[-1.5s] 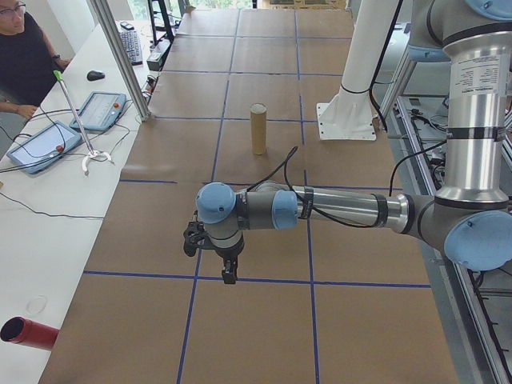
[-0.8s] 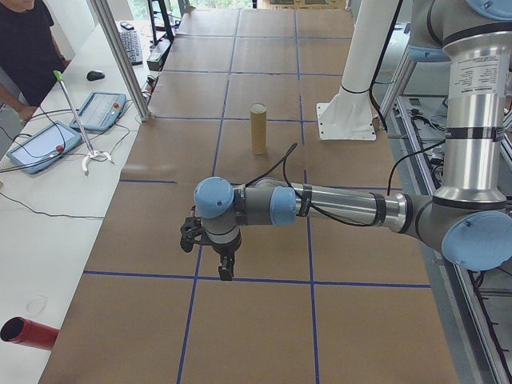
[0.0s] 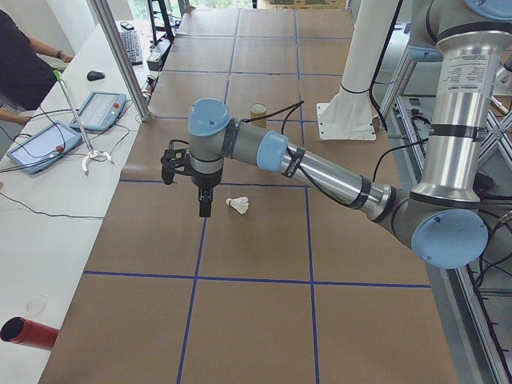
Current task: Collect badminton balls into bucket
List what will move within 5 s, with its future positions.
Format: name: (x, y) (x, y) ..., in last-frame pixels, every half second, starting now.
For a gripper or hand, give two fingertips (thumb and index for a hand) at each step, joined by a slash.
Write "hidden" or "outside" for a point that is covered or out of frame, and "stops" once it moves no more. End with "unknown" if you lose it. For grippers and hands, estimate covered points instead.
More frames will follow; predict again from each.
white shuttlecock: (238, 205) hidden hidden hidden hidden hidden hidden hidden hidden (242, 149) (245, 120)
black gripper: (205, 217)/(207, 205) (220, 217)/(221, 204) (235, 216)/(234, 202) (246, 216)/(245, 201) (244, 214)/(243, 201) (242, 212)/(242, 200) (240, 210)/(241, 203) (239, 196)/(240, 191) (239, 174)/(241, 170) (241, 149)/(242, 145) (244, 119)/(246, 116)
hand on the left: (30, 118)/(26, 124) (28, 120)/(25, 126) (26, 122)/(24, 129) (25, 123)/(23, 130) (25, 123)/(23, 130) (25, 123)/(23, 130) (24, 123)/(23, 130) (28, 120)/(27, 127) (35, 114)/(33, 121) stops
hand on the right: (71, 57)/(73, 61) (69, 59)/(69, 63) (66, 61)/(65, 66) (64, 62)/(62, 68) (64, 62)/(62, 68) (64, 62)/(62, 68) (65, 62)/(64, 68) (66, 62)/(64, 68) (67, 62)/(65, 67) (68, 61)/(66, 66) (69, 59)/(68, 64)

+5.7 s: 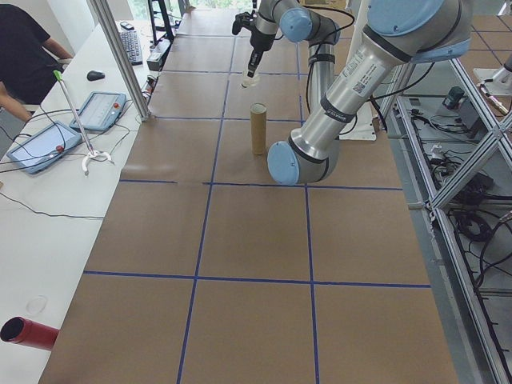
white shuttlecock: (250, 79) (247, 82) (245, 85) (244, 88) (249, 94) (255, 94) (256, 99) (257, 104) (258, 110) stops
black gripper: (250, 77)/(252, 74) (249, 81)/(251, 79) (248, 84)/(250, 84) (248, 88)/(251, 88) (253, 94)/(256, 94) (258, 94)/(261, 94) (260, 95)/(263, 95) (259, 95)/(266, 94) (247, 96)/(265, 93) (218, 115)/(236, 106) (207, 151)/(222, 139)

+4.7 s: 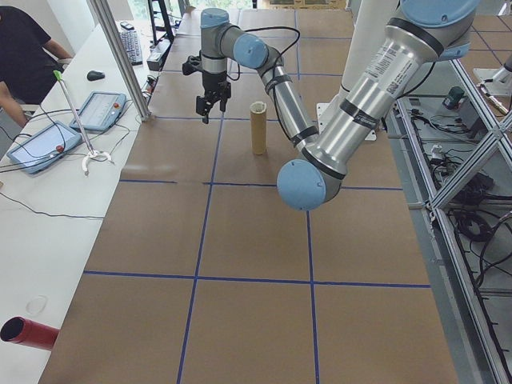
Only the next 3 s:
black gripper: (206, 123)/(223, 111) (208, 173)/(222, 161) (211, 223)/(220, 210) (214, 263)/(220, 249) (217, 267)/(222, 253) (220, 279)/(224, 265) (224, 292)/(227, 278)

